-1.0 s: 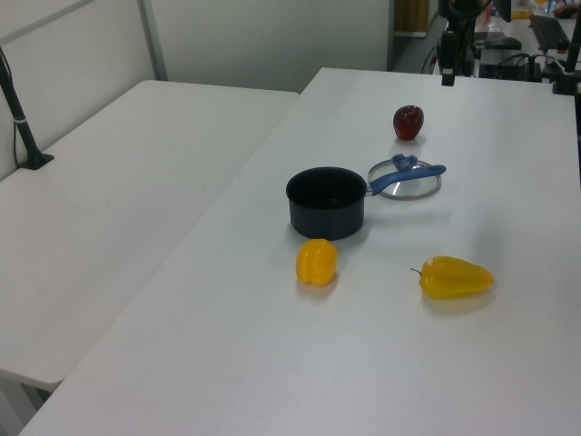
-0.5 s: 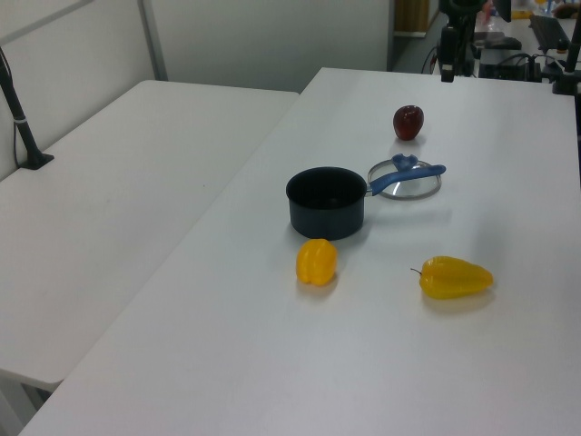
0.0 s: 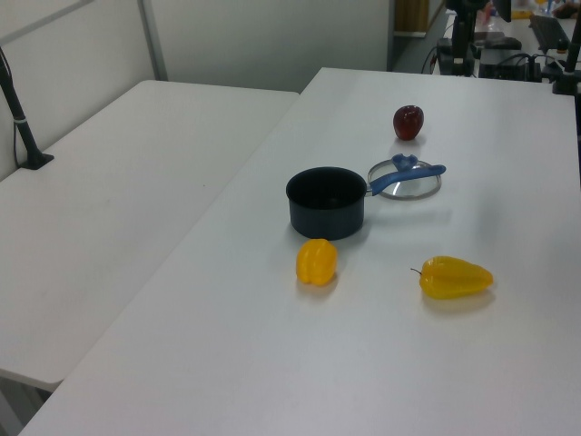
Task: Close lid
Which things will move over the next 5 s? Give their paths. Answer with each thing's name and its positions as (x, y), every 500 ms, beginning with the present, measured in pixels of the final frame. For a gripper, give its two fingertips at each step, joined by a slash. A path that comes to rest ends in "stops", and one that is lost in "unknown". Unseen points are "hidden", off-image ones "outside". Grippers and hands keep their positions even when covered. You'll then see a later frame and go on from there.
glass lid with blue knob: (405, 177) (405, 177) (405, 178) (405, 177) (399, 159) (369, 130) (332, 148) (326, 168) (326, 177) (328, 182) (331, 184)
gripper: (459, 60)/(454, 76) (425, 113)/(421, 129) (405, 151)/(403, 168) (399, 160)/(397, 171) (404, 140)/(401, 151) (367, 112)/(367, 124) (324, 124)/(325, 138) (322, 144)/(323, 158) (322, 155)/(322, 169) (323, 159)/(323, 172) (329, 163)/(329, 183)

